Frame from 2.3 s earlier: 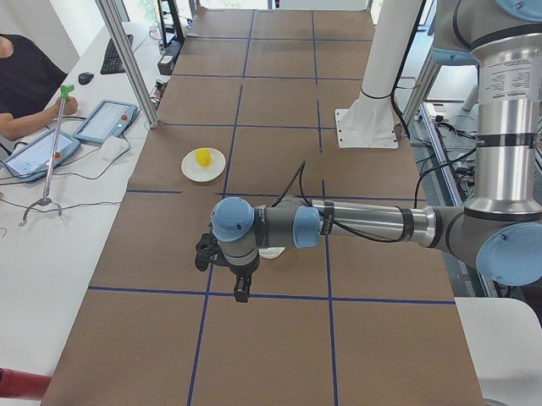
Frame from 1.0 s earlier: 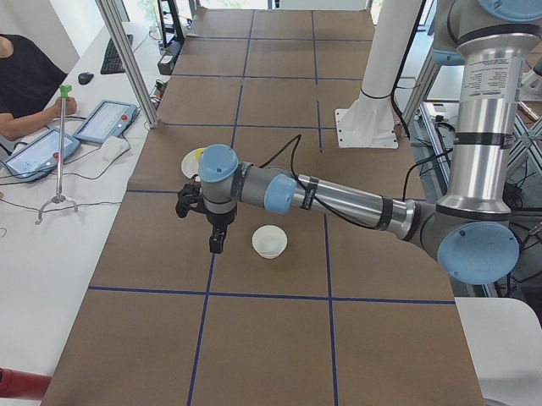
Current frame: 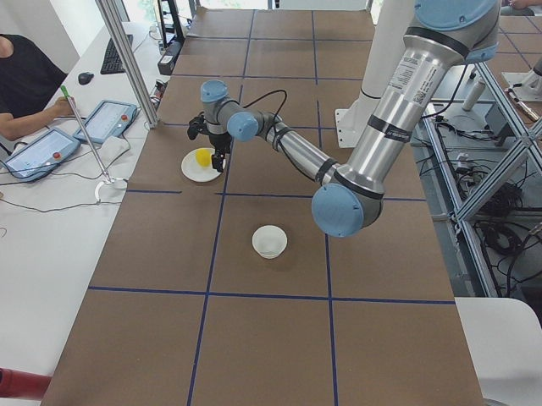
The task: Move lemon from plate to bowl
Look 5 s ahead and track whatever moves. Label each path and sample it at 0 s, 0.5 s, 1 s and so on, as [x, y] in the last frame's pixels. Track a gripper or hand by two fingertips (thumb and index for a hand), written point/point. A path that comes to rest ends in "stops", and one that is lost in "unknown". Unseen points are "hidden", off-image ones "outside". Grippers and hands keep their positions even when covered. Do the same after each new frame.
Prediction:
yellow lemon: [203, 157] [203, 157] [203, 157] [203, 157] [203, 157] [203, 157] [202, 157] [200, 155] [207, 162] [230, 181] [249, 203]
black robot gripper: [218, 171]/[220, 163] [211, 168]/[214, 160] [204, 165]/[208, 157] [198, 163]/[204, 155] [198, 165]/[204, 156] [198, 165]/[204, 157] [197, 165]/[203, 156] [194, 163]/[200, 155] [201, 170]/[208, 161] [226, 191]/[231, 180] [246, 214]/[250, 203]

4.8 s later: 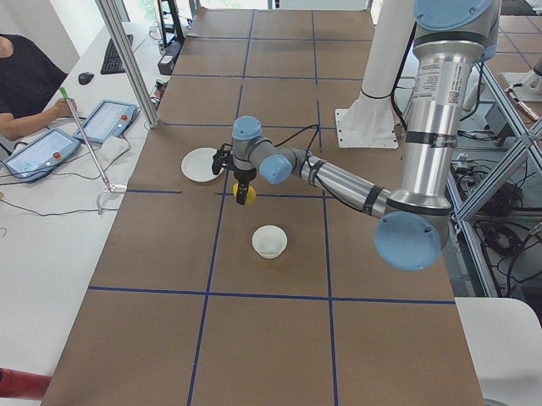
yellow lemon: [244, 193] [256, 220] [265, 239] [266, 239] [266, 239] [264, 242] [263, 244] hidden hidden hidden hidden
black robot gripper: [240, 203]/[245, 192] [255, 231]/[258, 219] [265, 251]/[268, 238] [266, 252]/[268, 238] [266, 252]/[268, 238] [266, 249]/[269, 236] [257, 249]/[260, 236] [241, 261]/[246, 248] [239, 283]/[243, 270] [237, 305]/[241, 291] [242, 308]/[244, 294]
person's hand: [67, 99]/[74, 102] [71, 101]/[79, 105] [75, 103]/[83, 107] [75, 103]/[83, 107] [75, 103]/[83, 107] [75, 103]/[84, 107] [75, 103]/[84, 107] [75, 103]/[84, 107] [75, 103]/[84, 107] [75, 103]/[84, 107] [65, 94]/[82, 100]

